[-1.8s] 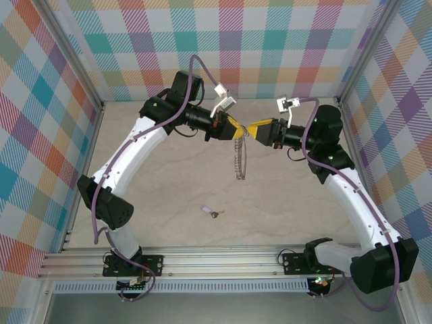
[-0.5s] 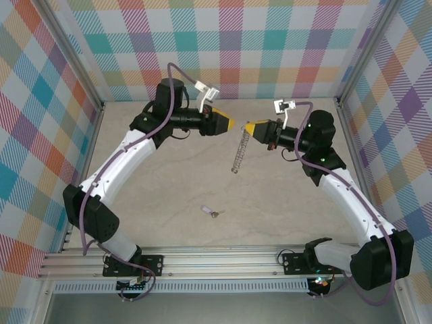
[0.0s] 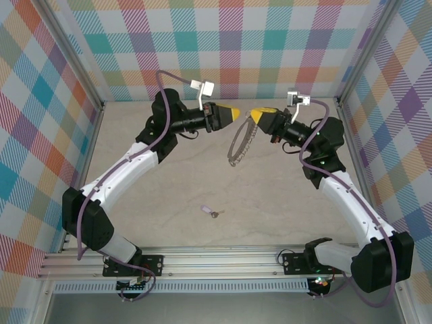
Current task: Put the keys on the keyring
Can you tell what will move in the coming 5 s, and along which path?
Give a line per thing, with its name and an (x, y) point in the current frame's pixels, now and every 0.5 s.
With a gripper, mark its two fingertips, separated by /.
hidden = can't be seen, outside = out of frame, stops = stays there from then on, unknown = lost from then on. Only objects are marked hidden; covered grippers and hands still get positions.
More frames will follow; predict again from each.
large metal keyring holder: (243, 139) (244, 134) (244, 134) (244, 134) (244, 137) (242, 142) (237, 147) (235, 150) (236, 149) (236, 144) (234, 149)
robot's left gripper: (236, 110)/(239, 112) (243, 106)/(245, 108) (245, 106)/(247, 109) (247, 109)/(248, 110) (249, 111)/(249, 111) (246, 121)/(246, 121) (242, 127)/(243, 127) (240, 130)/(240, 130) (241, 132)/(241, 132) (239, 127)/(239, 127) (236, 124)/(236, 124)
robot's right gripper: (253, 111)/(253, 111) (253, 107)/(253, 107) (253, 106)/(253, 106) (253, 106)/(253, 106) (253, 108)/(254, 106) (269, 112)/(274, 112) (261, 125)/(265, 128) (249, 130)/(253, 130) (250, 127)/(251, 126) (247, 129)/(249, 127) (249, 126)/(250, 125)

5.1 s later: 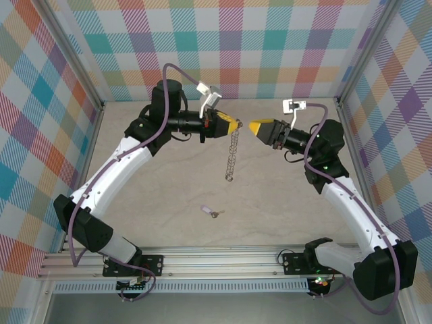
large metal keyring holder: (234, 150) (233, 148) (233, 149) (234, 148) (234, 149) (234, 150) (232, 150) (235, 145) (238, 138) (239, 134) (239, 130)
robot's left gripper: (236, 124)/(236, 125) (236, 125)/(236, 126) (236, 126)/(236, 126) (236, 127)/(236, 127) (236, 126)/(236, 126) (236, 127)/(236, 127) (236, 127)/(236, 127) (222, 120)/(225, 122) (233, 126)/(234, 127) (236, 124)/(240, 126) (225, 109)/(229, 112)
robot's right gripper: (250, 125)/(251, 123) (244, 125)/(245, 124) (243, 124)/(243, 123) (244, 126)/(246, 123) (244, 124)/(245, 122) (240, 125)/(241, 124) (240, 126)/(240, 126) (240, 120)/(241, 120) (239, 111)/(239, 111) (240, 110)/(240, 110) (245, 106)/(245, 105)

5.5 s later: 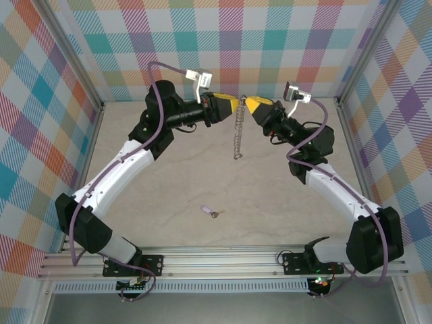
large metal keyring holder: (240, 127) (240, 126) (241, 125) (241, 124) (240, 125) (240, 126) (240, 133) (240, 140) (241, 146) (241, 146) (238, 151)
robot's left gripper: (235, 100)/(238, 102) (230, 95)/(234, 99) (233, 92)/(235, 95) (237, 95)/(238, 97) (241, 98)/(242, 100) (241, 99)/(242, 100) (243, 106)/(243, 106) (239, 114)/(239, 114) (239, 124)/(239, 125) stops
robot's right gripper: (248, 100)/(248, 99) (248, 97)/(248, 97) (247, 97)/(247, 97) (248, 97)/(248, 96) (247, 96)/(247, 96) (248, 96)/(248, 96) (255, 95)/(254, 93) (268, 113)/(269, 112) (256, 122)/(257, 118) (247, 125)/(248, 122) (251, 121)/(252, 118)

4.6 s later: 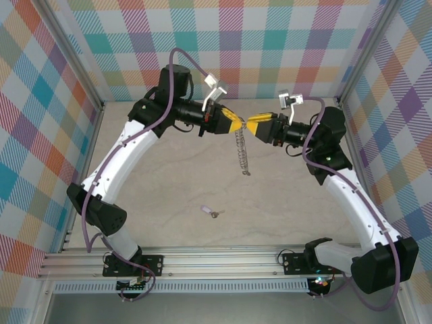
large metal keyring holder: (242, 146) (237, 152) (237, 152) (238, 152) (240, 149) (244, 142) (243, 133) stops
robot's left gripper: (240, 125)/(240, 125) (240, 127)/(240, 127) (239, 127)/(239, 128) (240, 127)/(240, 127) (241, 123)/(241, 126) (231, 113)/(233, 118) (236, 103)/(238, 107) (244, 106)/(245, 110) (245, 106)/(247, 110) (246, 102)/(247, 106) (246, 103)/(247, 105)
robot's right gripper: (248, 124)/(248, 120) (251, 121)/(252, 118) (243, 125)/(244, 122) (244, 126)/(244, 125) (244, 126)/(244, 125) (247, 118)/(247, 117) (251, 107)/(251, 106) stops

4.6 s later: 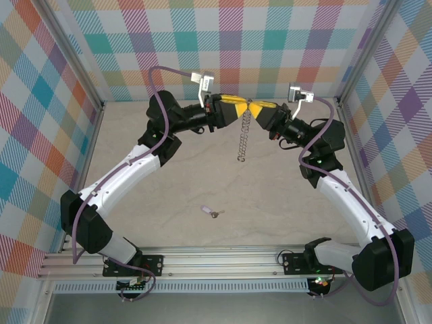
large metal keyring holder: (245, 130) (245, 131) (245, 132) (246, 134) (246, 135) (238, 133) (213, 119) (199, 117) (195, 114) (191, 112) (191, 111)
robot's left gripper: (246, 102)/(247, 106) (247, 103)/(247, 106) (247, 105)/(248, 106) (247, 108)/(247, 108) (248, 111)/(248, 111) (236, 109)/(236, 109) (208, 98)/(208, 98) (191, 91)/(191, 91) (184, 89)/(184, 89) stops
robot's right gripper: (251, 105)/(251, 105) (251, 105)/(251, 105) (251, 106)/(251, 106) (250, 107)/(251, 106) (252, 108)/(255, 103) (265, 136)/(271, 136) (229, 192)/(240, 194) (211, 212)/(218, 208) (209, 213)/(215, 209) (208, 214)/(213, 210) (210, 213)/(211, 212)

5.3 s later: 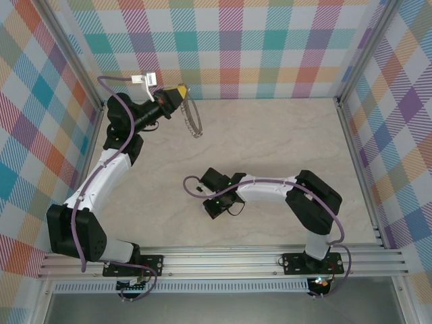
large metal keyring holder: (191, 111) (193, 111) (193, 122) (192, 123) (199, 123) (211, 126) (222, 130) (230, 133) (228, 136) stops
key with lilac tag: hidden (215, 196) (215, 175) (215, 158) (216, 146) (230, 130) (241, 126) (249, 123) (244, 125) (237, 125) (238, 125)
robot's left gripper: (183, 88)/(183, 88) (184, 87)/(184, 87) (188, 100)/(188, 100) (185, 102)/(185, 102) (189, 101)/(189, 102) (209, 107)/(209, 107) (224, 112)/(224, 112) (226, 109)/(226, 109) (231, 118)/(231, 118) stops
robot's right gripper: (210, 211)/(210, 211) (214, 192)/(214, 192) (218, 170)/(218, 170) (218, 151)/(218, 151) (214, 140)/(214, 140) (237, 122)/(238, 122) (255, 112)/(256, 112) (253, 115)/(253, 115) (250, 115)/(250, 115) (240, 120)/(240, 119) (240, 119)/(240, 119)

